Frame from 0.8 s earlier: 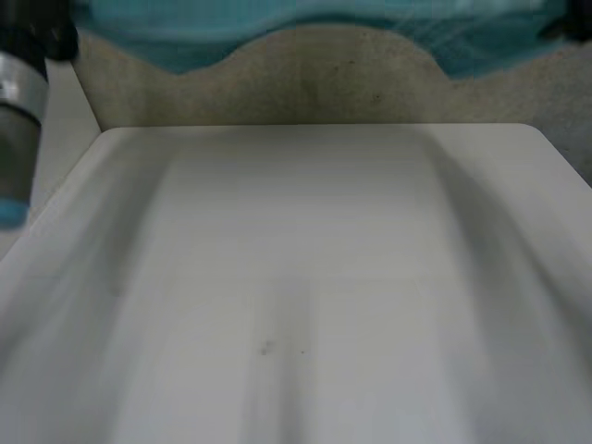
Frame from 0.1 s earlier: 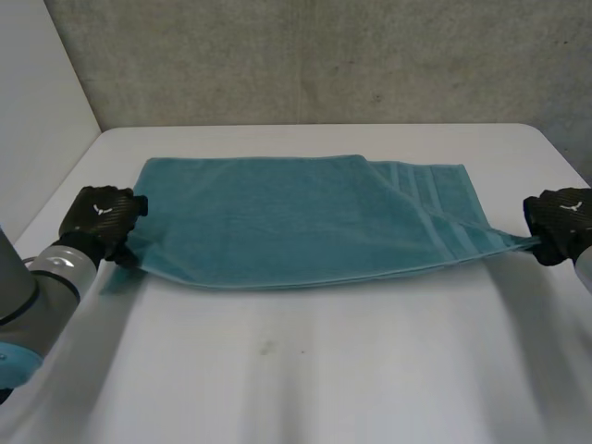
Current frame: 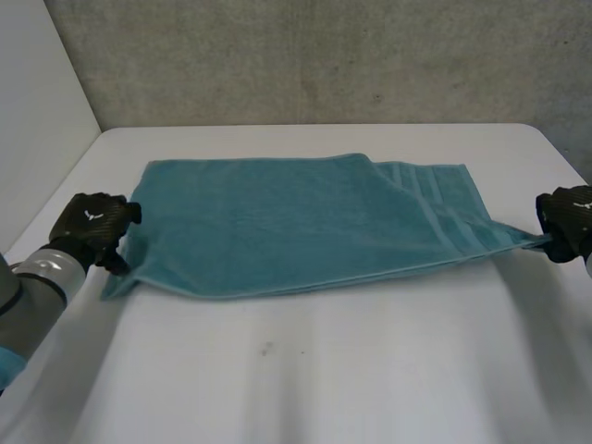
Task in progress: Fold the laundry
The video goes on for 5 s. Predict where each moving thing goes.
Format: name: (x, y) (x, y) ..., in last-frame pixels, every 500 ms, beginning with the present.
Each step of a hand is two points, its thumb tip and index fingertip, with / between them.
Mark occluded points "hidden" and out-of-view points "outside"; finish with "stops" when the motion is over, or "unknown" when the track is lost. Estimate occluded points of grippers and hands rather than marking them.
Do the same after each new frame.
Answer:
teal towel: (305, 225) (306, 228) (309, 230) (312, 218) (316, 261) (322, 245) (322, 235) (322, 234) (322, 234) (336, 236) (355, 239)
left robot hand: (125, 271)/(138, 221) (126, 304)/(144, 264) (143, 297)/(157, 268) (125, 268)/(132, 252) (84, 298)/(96, 282) (132, 229)/(152, 199) (166, 196)/(192, 149) (153, 204)/(181, 130) (155, 260)/(171, 179) (157, 277)/(170, 195) (158, 281)/(170, 199)
right robot hand: (547, 250)/(546, 234) (549, 254)/(546, 238) (545, 260)/(542, 244) (546, 263)/(542, 247) (566, 323)/(540, 291) (531, 233)/(513, 203) (500, 200)/(488, 160) (519, 206)/(514, 132) (526, 271)/(515, 210) outside outside

